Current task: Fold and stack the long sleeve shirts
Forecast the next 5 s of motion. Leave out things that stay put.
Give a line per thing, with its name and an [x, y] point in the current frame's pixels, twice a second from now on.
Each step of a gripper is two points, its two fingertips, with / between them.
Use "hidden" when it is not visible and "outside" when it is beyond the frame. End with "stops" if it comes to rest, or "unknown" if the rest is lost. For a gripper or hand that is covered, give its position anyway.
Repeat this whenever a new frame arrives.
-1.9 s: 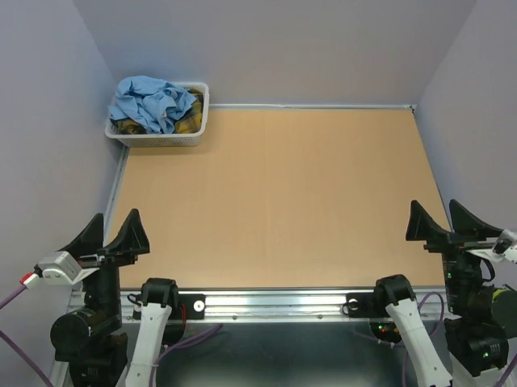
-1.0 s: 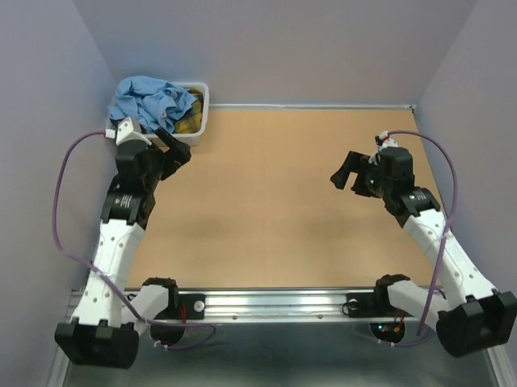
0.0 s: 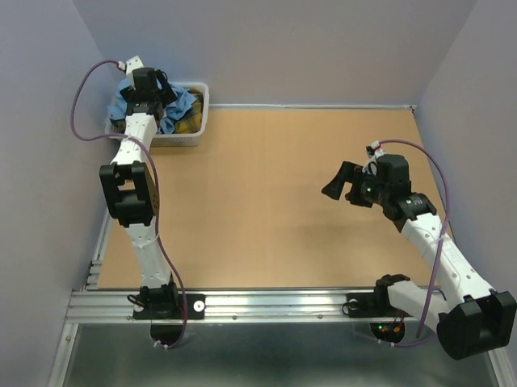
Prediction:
light blue long sleeve shirt: [151, 103] [151, 103] [170, 82] [190, 60] [244, 155] [279, 179] [290, 178] stops
robot's left gripper: [146, 107]/[167, 96] [155, 110]/[172, 104] [161, 82]/[161, 82] outside [259, 66]/[259, 66] [315, 148]/[335, 152] [257, 145]/[282, 143] [232, 208]/[246, 193] [239, 202]/[246, 183] [236, 201]/[242, 184] [238, 194]/[238, 194]
robot's right gripper: [322, 189]/[343, 195] [322, 192]/[343, 197] [323, 190]/[343, 195] [330, 188]/[349, 191] [334, 191]/[353, 194] [339, 197]/[360, 201] [334, 196]/[356, 205] [339, 211]/[352, 230] [340, 200]/[348, 221] [336, 198]/[342, 219] [335, 201]/[338, 215]

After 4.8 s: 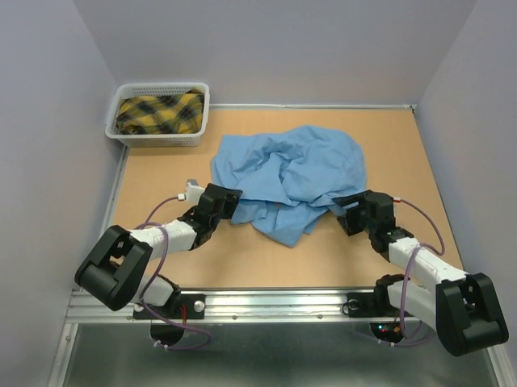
light blue long sleeve shirt: [291, 177] [289, 174] [290, 169] [296, 163] [297, 173] [299, 166] [292, 174] [289, 174] stops
robot's left gripper: [237, 199]/[240, 191] [235, 192]/[235, 192] [207, 141]/[207, 141] [196, 140]/[196, 140] [211, 139]/[211, 139] [206, 157]/[206, 157] [223, 180]/[224, 179] [224, 186]/[242, 180] [257, 225]/[275, 232] [261, 213]/[280, 226] [274, 217]/[290, 230]
robot's right gripper: [335, 198]/[339, 216] [335, 209]/[336, 210] [367, 145]/[367, 145] [397, 122]/[397, 122] [381, 134]/[381, 134] [391, 147]/[391, 147] [370, 197]/[370, 197] [363, 178]/[380, 188] [345, 175]/[366, 182] [336, 189]/[355, 193] [336, 189]/[355, 192]

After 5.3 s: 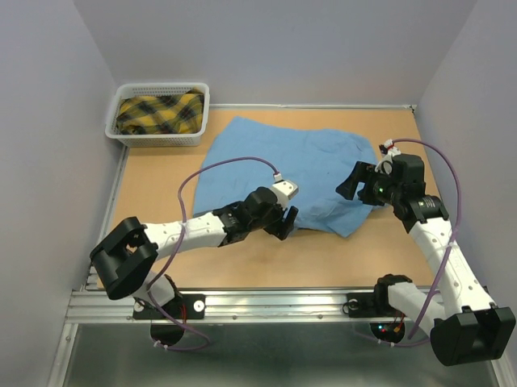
light blue long sleeve shirt: [286, 173] [286, 173] [286, 173] [286, 173] [287, 173] [292, 173] [293, 179] [291, 187] [291, 190] [290, 192] [289, 194]
robot's left gripper: [277, 215]/[293, 227] [276, 228]/[288, 237] [268, 212]/[286, 222] [269, 222]/[286, 231] [276, 223]/[282, 227] [291, 202]/[291, 202] [278, 227]/[278, 227] [263, 250]/[263, 250] [254, 237]/[259, 241] [244, 172]/[267, 180] [241, 189]/[260, 192]
robot's right gripper: [337, 188]/[356, 192] [337, 188]/[357, 192] [337, 188]/[357, 191] [338, 188]/[357, 191] [338, 190]/[357, 194] [336, 204]/[354, 214] [343, 207]/[361, 220] [350, 195]/[370, 207] [352, 194]/[372, 205] [354, 179]/[375, 190] [345, 194]/[366, 204]

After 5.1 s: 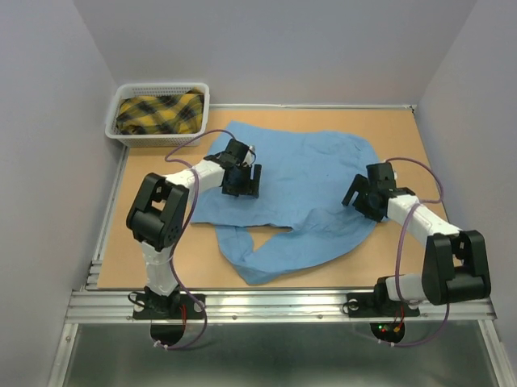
light blue long sleeve shirt: [288, 195] [284, 202] [284, 203] [284, 204] [284, 205] [284, 207] [277, 219] [267, 235] stops
robot's left gripper: [239, 196]/[258, 197] [227, 187]/[251, 187] [236, 166]/[258, 166] [235, 178]/[257, 179] [234, 179]/[256, 180] [233, 182]/[255, 182] [232, 189]/[253, 187] [218, 185]/[241, 180] [218, 207]/[239, 201] stops
robot's right gripper: [346, 203]/[366, 214] [344, 172]/[366, 180] [336, 149]/[356, 151] [335, 143]/[353, 145] [335, 144]/[343, 145] [342, 132]/[342, 132] [301, 196]/[301, 196] [297, 247]/[312, 244] [281, 200]/[304, 202] [266, 197]/[285, 201] [287, 207]/[290, 208]

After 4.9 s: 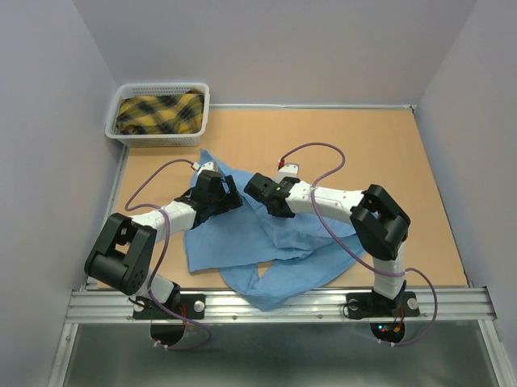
light blue long sleeve shirt: [267, 235] [269, 233] [281, 219] [289, 211] [285, 213] [285, 213] [304, 213] [311, 214] [311, 213] [315, 203] [318, 199]
robot's left gripper: [220, 208]/[241, 201] [220, 208]/[241, 201] [223, 208]/[244, 203] [229, 207]/[249, 203] [226, 182]/[248, 179] [218, 172]/[239, 169] [213, 174]/[235, 171] [218, 159]/[240, 155] [232, 173]/[253, 171] [230, 160]/[251, 157] [225, 158]/[247, 154]
robot's right gripper: [282, 207]/[290, 208] [296, 189]/[296, 189] [340, 102]/[340, 102] [323, 83]/[335, 83] [329, 118]/[357, 122] [327, 194]/[353, 201] [380, 197]/[400, 213] [368, 155]/[390, 169] [353, 172]/[374, 184] [357, 162]/[377, 173] [362, 146]/[384, 158]

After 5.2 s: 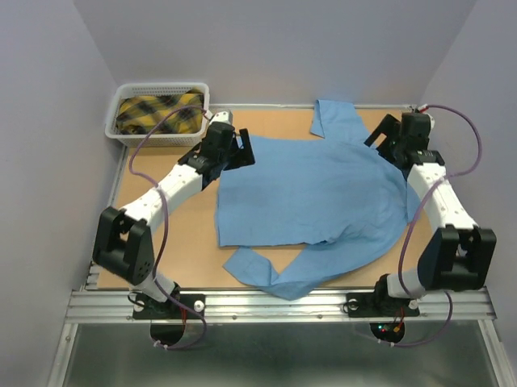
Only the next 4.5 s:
light blue long sleeve shirt: [318, 198] [318, 198] [319, 198] [320, 197] [321, 196] [321, 196] [320, 198] [319, 195] [316, 184] [314, 183]
robot's left gripper: [229, 161]/[253, 157] [240, 221]/[262, 218] [239, 224]/[259, 217] [237, 215]/[257, 208] [238, 213]/[257, 206] [234, 211]/[252, 202] [234, 218]/[255, 213] [237, 211]/[258, 206] [240, 199]/[259, 191] [221, 209]/[240, 199]
robot's right gripper: [370, 141]/[391, 157] [357, 200]/[375, 218] [371, 216]/[389, 237] [368, 199]/[384, 221] [358, 212]/[370, 234] [376, 218]/[390, 241] [377, 203]/[397, 222] [357, 202]/[380, 213] [352, 174]/[374, 183] [368, 166]/[391, 181]

